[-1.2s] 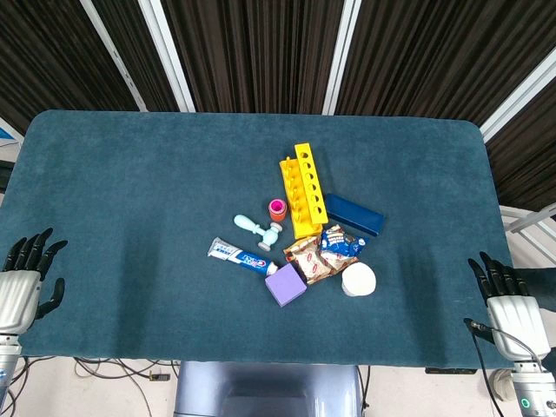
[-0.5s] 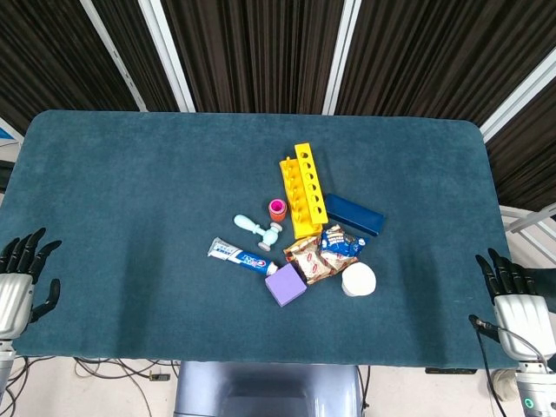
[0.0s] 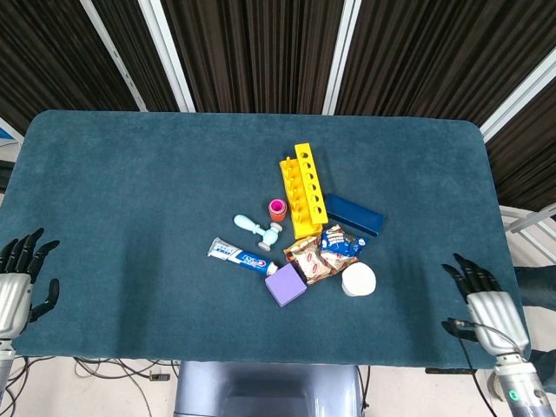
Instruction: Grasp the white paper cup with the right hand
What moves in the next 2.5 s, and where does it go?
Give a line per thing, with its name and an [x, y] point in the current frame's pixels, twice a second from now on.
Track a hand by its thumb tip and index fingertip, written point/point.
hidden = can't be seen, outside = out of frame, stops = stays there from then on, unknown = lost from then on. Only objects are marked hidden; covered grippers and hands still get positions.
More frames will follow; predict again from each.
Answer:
right robot hand: [442, 323]/[442, 265] [388, 308]/[376, 259] [357, 310]/[347, 270] [361, 305]/[357, 275] [359, 304]/[360, 285] [357, 303]/[360, 290]

